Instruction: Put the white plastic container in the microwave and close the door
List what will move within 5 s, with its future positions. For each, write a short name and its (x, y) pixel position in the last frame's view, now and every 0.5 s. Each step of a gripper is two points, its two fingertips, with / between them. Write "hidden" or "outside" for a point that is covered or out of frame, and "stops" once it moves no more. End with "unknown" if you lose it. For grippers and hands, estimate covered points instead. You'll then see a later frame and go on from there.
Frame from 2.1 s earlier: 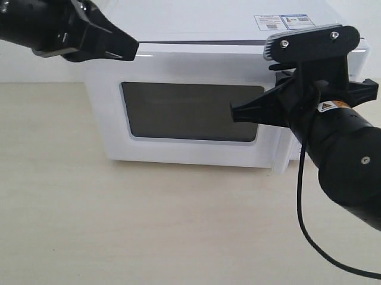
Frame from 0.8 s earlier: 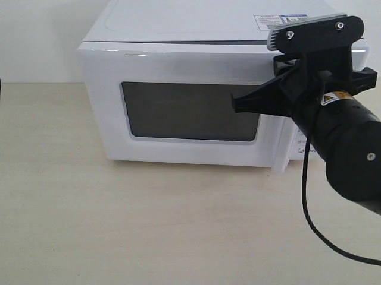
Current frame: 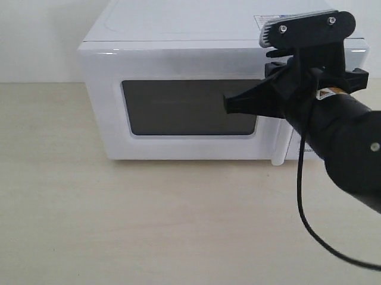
robot's right gripper: (269, 70)/(269, 70) (292, 113)/(292, 113) (293, 112)/(294, 112) (296, 109)/(296, 109) (333, 100)/(333, 100) outside outside outside outside outside outside

